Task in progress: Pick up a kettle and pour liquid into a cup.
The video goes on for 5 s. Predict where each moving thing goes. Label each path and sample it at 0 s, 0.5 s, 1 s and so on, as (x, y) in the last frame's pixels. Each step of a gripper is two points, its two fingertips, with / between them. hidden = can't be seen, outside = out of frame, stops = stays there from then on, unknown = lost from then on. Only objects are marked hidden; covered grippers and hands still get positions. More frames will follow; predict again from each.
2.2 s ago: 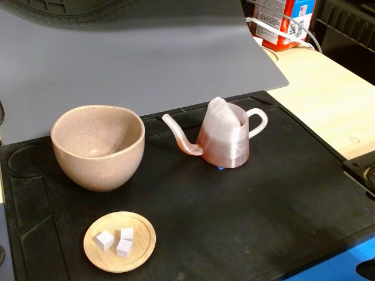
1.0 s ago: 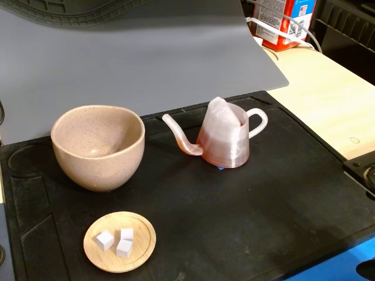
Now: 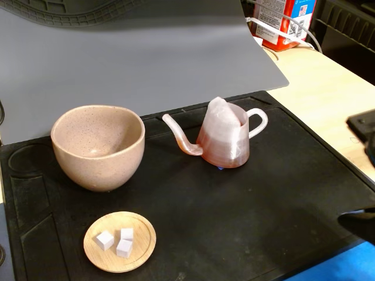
translucent pink kettle: (220, 135) (220, 135) (220, 135) (220, 135) (220, 135) (220, 135) (220, 135) (220, 134) (220, 133) (219, 103) (202, 97)
gripper: (346, 225)/(347, 225) (312, 133)/(313, 133) (286, 121)/(287, 120) (263, 113)/(273, 109) (258, 110)/(269, 103) (255, 106)/(266, 101) (252, 102)/(263, 96) (254, 99)/(265, 93) (255, 99)/(257, 98) (255, 70)/(257, 68) (238, 58)/(240, 57)

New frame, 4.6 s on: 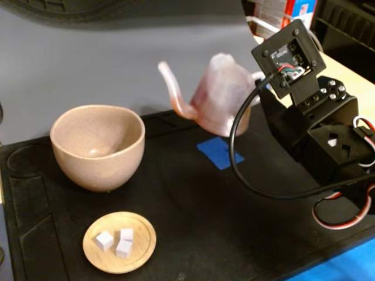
translucent pink kettle: (219, 96) (197, 97) (189, 93) (182, 89) (185, 91) (189, 99) (203, 105) (217, 110) (225, 120) (221, 138) (220, 140)
gripper: (260, 62)/(263, 61) (237, 58)/(239, 57) (232, 43)/(234, 40) (208, 31)/(209, 28) (210, 31)/(211, 28) (223, 45)/(225, 43) (261, 44)/(263, 43) (277, 92)/(280, 91) (265, 85)/(267, 84) (256, 101)/(258, 99) (255, 105)/(256, 103)

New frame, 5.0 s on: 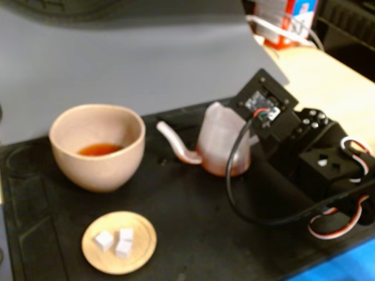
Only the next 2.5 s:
gripper: (255, 105)/(256, 103) (253, 104)/(273, 89) (247, 107)/(265, 91) (264, 114)/(284, 97) outside (353, 256)/(354, 256)

